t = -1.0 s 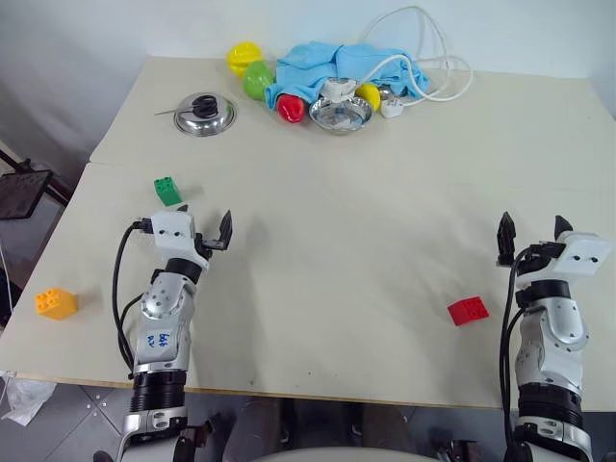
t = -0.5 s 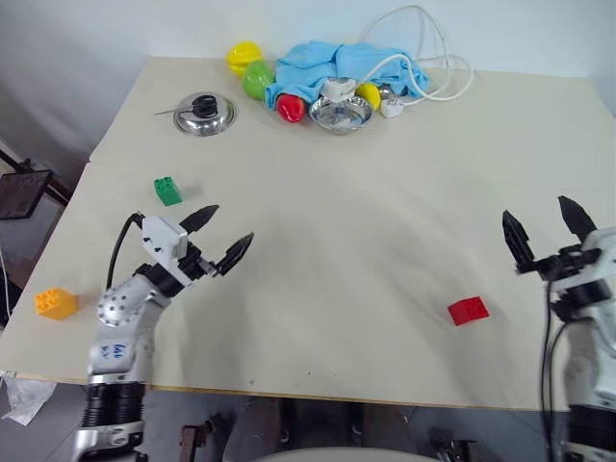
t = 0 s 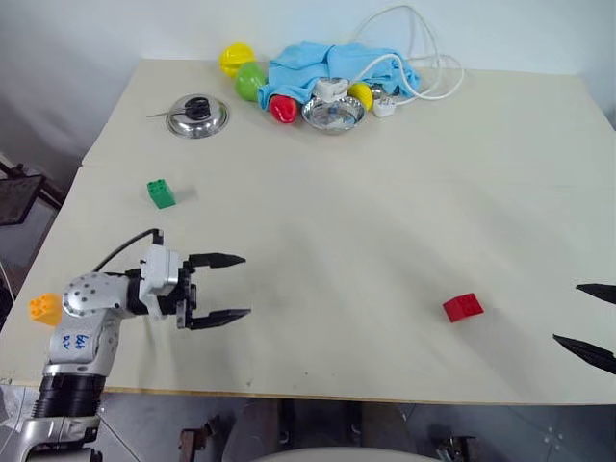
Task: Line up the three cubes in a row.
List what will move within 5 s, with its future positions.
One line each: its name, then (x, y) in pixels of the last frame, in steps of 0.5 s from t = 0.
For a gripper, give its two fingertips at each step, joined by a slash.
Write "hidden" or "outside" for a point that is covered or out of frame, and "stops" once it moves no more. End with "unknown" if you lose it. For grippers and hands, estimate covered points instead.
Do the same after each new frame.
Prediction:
red toy block: (463, 307) (466, 309) (465, 309) (418, 272) (386, 260) (388, 261) stops
green toy block: (161, 193) (164, 192) (165, 193) (162, 193) (153, 195) (155, 195) (166, 191) (165, 190) (187, 201) (245, 231) (311, 251)
left gripper: (245, 260)/(251, 310) (268, 267)/(273, 321) (285, 272)/(290, 328) (273, 271)/(280, 323) (262, 268)/(271, 317) (162, 266)/(202, 291) (105, 265)/(155, 264) (124, 210)/(166, 206) (172, 192)/(201, 195) (240, 222)/(253, 237) (313, 241)/(316, 263)
right gripper: (552, 335)/(576, 287) (497, 337)/(502, 291) (455, 330)/(448, 296) (409, 286)/(404, 264) (379, 273)/(374, 250) (403, 278)/(406, 234) (420, 261)/(438, 222) (409, 258)/(429, 216) (412, 266)/(430, 220) (443, 286)/(463, 241) (474, 315)/(494, 271)

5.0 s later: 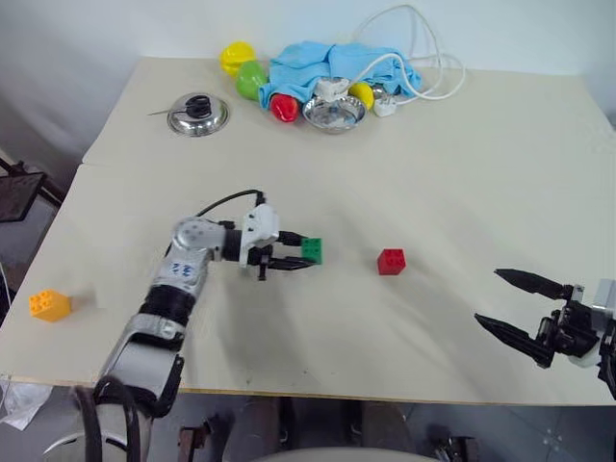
green toy block: (311, 251) (321, 255) (317, 254) (320, 255) (323, 256) (323, 256) (321, 257) stops
orange toy block: (50, 305) (50, 305) (44, 311) (46, 309) (49, 308) (49, 308) (47, 309) (57, 291) (209, 258) (267, 250) (267, 251)
left gripper: (313, 241)/(316, 263) (322, 240)/(321, 265) (286, 227)/(288, 267) (156, 287)/(168, 306) (26, 346)/(48, 344) (0, 345)/(52, 339) (32, 295)/(82, 282) (45, 292)/(73, 283) (208, 252)/(219, 264) (273, 239)/(274, 262) (239, 227)/(244, 266)
right gripper: (474, 315)/(494, 271) (460, 313)/(481, 270) (436, 302)/(452, 256) (409, 298)/(419, 247) (383, 294)/(385, 239) (376, 293)/(377, 236) (370, 292)/(371, 236) (373, 295)/(377, 241) (424, 306)/(437, 255) (442, 317)/(460, 267) (444, 313)/(460, 262)

